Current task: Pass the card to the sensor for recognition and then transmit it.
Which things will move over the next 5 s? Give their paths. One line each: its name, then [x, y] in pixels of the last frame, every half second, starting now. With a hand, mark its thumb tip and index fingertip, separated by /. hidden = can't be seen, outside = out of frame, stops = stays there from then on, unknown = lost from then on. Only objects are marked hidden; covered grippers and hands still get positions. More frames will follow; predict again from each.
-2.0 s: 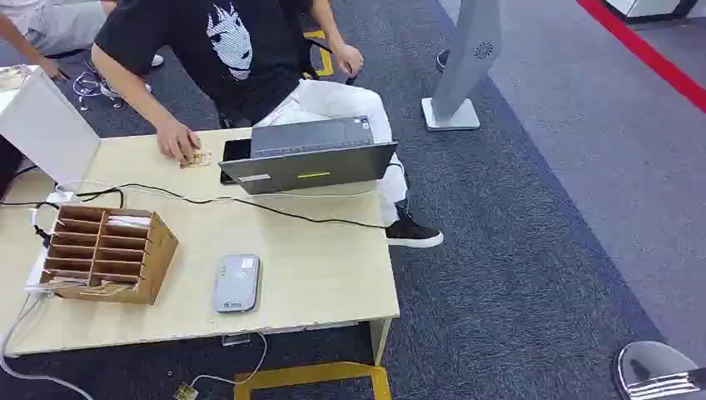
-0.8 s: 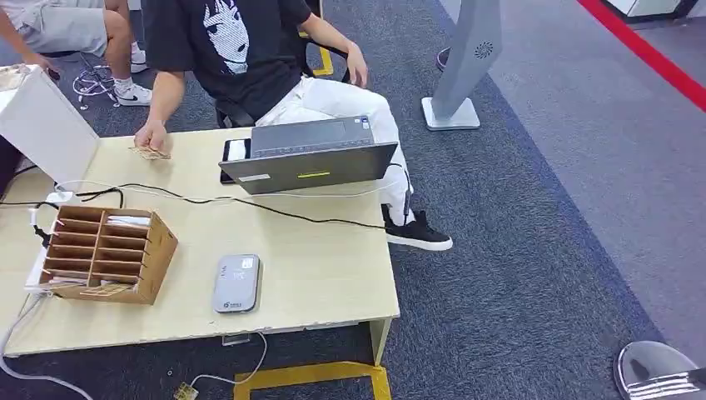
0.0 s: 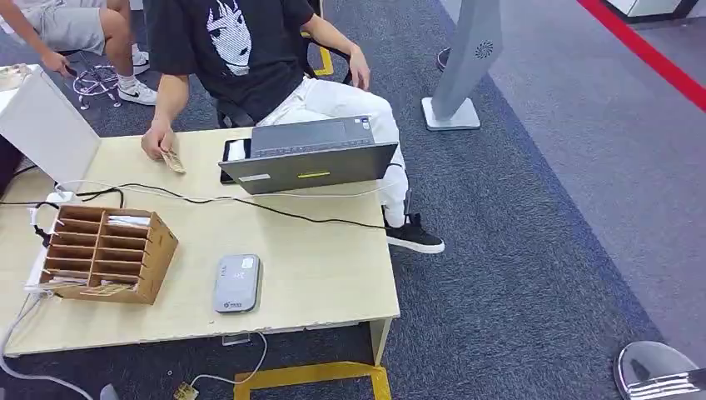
gold patterned card: [172, 160] [182, 155] [176, 148] [25, 229] [55, 239] [32, 239] [39, 242] [100, 259] [161, 275] [212, 289] [223, 291]
grey robot hand: [108, 387]/[1, 391] [55, 364]/[0, 381] [15, 325]/[0, 331] [33, 280]/[0, 276] [59, 256]/[0, 270] [38, 246]/[10, 238] [39, 250]/[19, 244] [100, 265]/[84, 257] [161, 281]/[149, 269] [211, 295]/[204, 279] [220, 299]/[217, 281]
human hand on the left: [167, 149]/[160, 156] [179, 145]/[172, 151] [169, 135]/[164, 141] [30, 209]/[22, 209] [66, 222]/[57, 221] [68, 211]/[59, 211] [147, 159]/[142, 168] [163, 154]/[156, 160] [179, 149]/[171, 152] [192, 145]/[182, 146] [193, 146]/[184, 148]
human hand on the right: [355, 82]/[365, 90] [355, 82]/[365, 88] [356, 82]/[366, 88] [359, 76]/[367, 82] [354, 70]/[363, 73] [353, 69]/[362, 72] [353, 68]/[362, 73] [340, 56]/[349, 62] [327, 43]/[337, 51] [317, 33]/[327, 42] [317, 35]/[328, 44]

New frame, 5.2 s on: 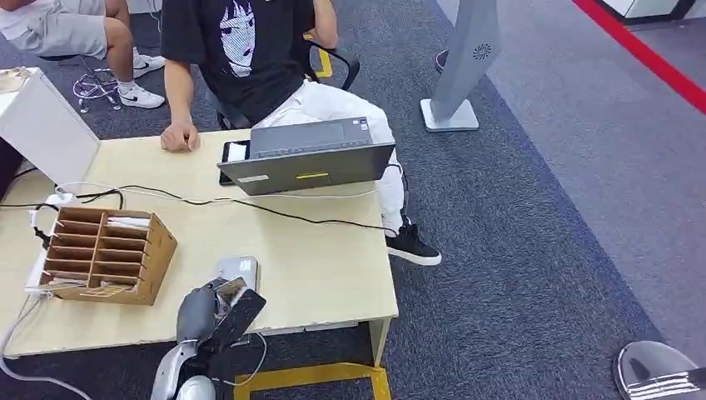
gold patterned card: [227, 292] [154, 240] [78, 228] [39, 206] [149, 139] [180, 156] [180, 165] stops
grey robot hand: [224, 301]/[222, 282] [163, 244]/[146, 231] [85, 234]/[70, 218] [31, 228]/[8, 204] [68, 242]/[5, 186] [93, 301]/[45, 232] [56, 361]/[20, 326] outside outside [46, 322]/[6, 288] [85, 299]/[25, 257]
human hand on the left: [193, 147]/[184, 148] [184, 134]/[178, 139] [100, 174]/[105, 187] [50, 194]/[62, 211] [140, 137]/[138, 147] [184, 133]/[180, 140] [238, 102]/[236, 112] [283, 93]/[284, 104] [224, 144]/[216, 154] [129, 205]/[112, 215] [122, 206]/[113, 215]
human hand on the right: [317, 35]/[329, 45] [318, 33]/[329, 42] [327, 18]/[339, 21] [335, 5]/[347, 4] [338, 5]/[352, 5] [299, 45]/[303, 52] [272, 76]/[269, 86] [284, 88]/[284, 100] [291, 96]/[295, 108] [290, 101]/[296, 111] [290, 102]/[297, 112]

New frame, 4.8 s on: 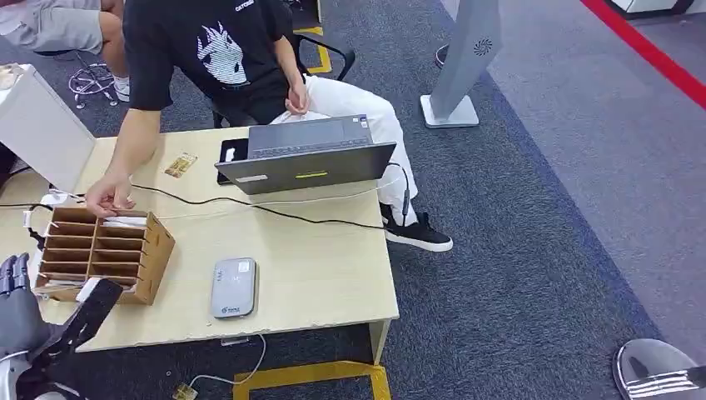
grey robot hand: [83, 301]/[24, 255] [88, 296]/[26, 259] [94, 296]/[40, 262] [121, 302]/[92, 257] [118, 307]/[94, 257] [113, 306]/[86, 256] [136, 287]/[122, 232] [157, 282]/[144, 224] [151, 270]/[138, 210] [137, 262]/[115, 194] [142, 270]/[112, 210]

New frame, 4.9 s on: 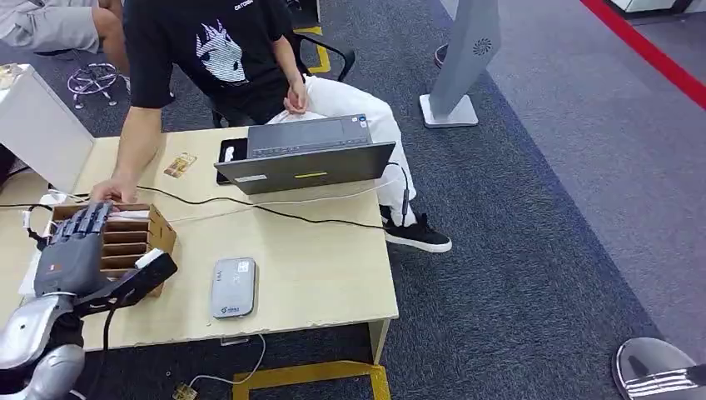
grey robot hand: [141, 265]/[109, 204] [146, 289]/[121, 230] [126, 307]/[99, 256] [112, 305]/[78, 256] [126, 291]/[96, 241] [132, 284]/[109, 235] [124, 289]/[104, 242] [124, 291]/[105, 244] [125, 292]/[107, 247] [121, 291]/[112, 256] [117, 282]/[113, 263]
bystander's hand: outside outside [42, 2]/[41, 9] [41, 7]/[44, 14] [39, 37]/[39, 46] [47, 59]/[44, 69] [61, 59]/[59, 69] [61, 60]/[59, 70] [62, 61]/[59, 71] [64, 61]/[62, 70] outside

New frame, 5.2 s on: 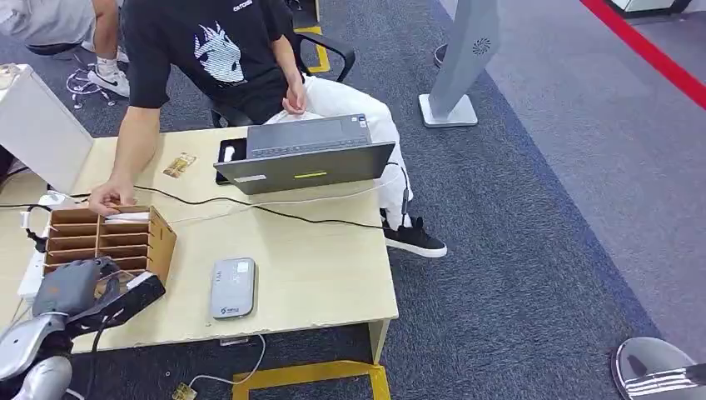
tan patterned card: [117, 276] [117, 273] [122, 269] [107, 256] [96, 248] [89, 250] [89, 251] [89, 250] [86, 246] [83, 244] [81, 236]
grey robot hand: [115, 277]/[113, 264] [117, 273]/[115, 260] [121, 271]/[118, 258] [104, 259]/[101, 244] [92, 251]/[90, 237] [85, 255]/[83, 241] [85, 255]/[83, 242] [84, 254]/[79, 241] [80, 250]/[78, 236] [78, 248]/[75, 234] [77, 243]/[71, 227]
human hand on the left: [128, 203]/[117, 212] [129, 203]/[118, 213] [145, 205]/[113, 211] [152, 194]/[139, 205] [202, 123]/[201, 136] [314, 61]/[325, 52] [319, 39]/[330, 32] [316, 66]/[325, 59] [276, 74]/[282, 73] [135, 189]/[118, 199] [95, 218]/[84, 230]
human hand on the right: [289, 102]/[296, 112] [298, 99]/[304, 102] outside outside outside outside outside outside [321, 18]/[330, 23] [311, 46]/[320, 52] [322, 66]/[332, 73]

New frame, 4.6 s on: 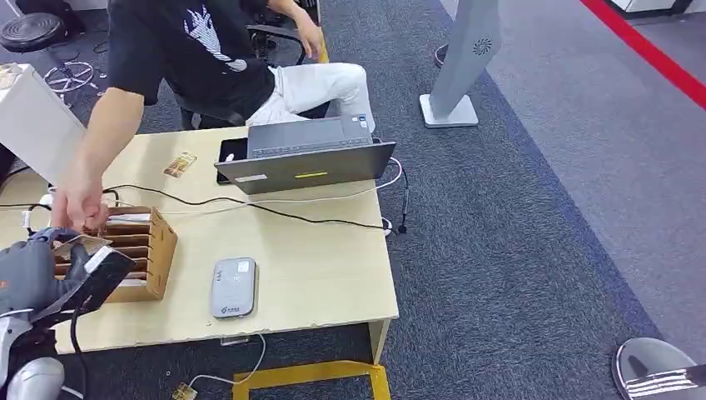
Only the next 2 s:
tan patterned card: [83, 243] [80, 235] [78, 227] [122, 196] [181, 160]
grey robot hand: [77, 248]/[75, 233] [77, 242]/[69, 225] [76, 237]/[64, 217] [70, 260]/[35, 246] [63, 292]/[0, 290]
human hand on the left: [101, 218]/[79, 230] [93, 218]/[85, 230] [85, 218]/[90, 230] [120, 190]/[122, 197] [171, 152]/[161, 154]
human hand on the right: [309, 53]/[318, 60] [325, 69]/[335, 76] [342, 85]/[353, 93] [353, 95]/[362, 102] [360, 99]/[366, 106]

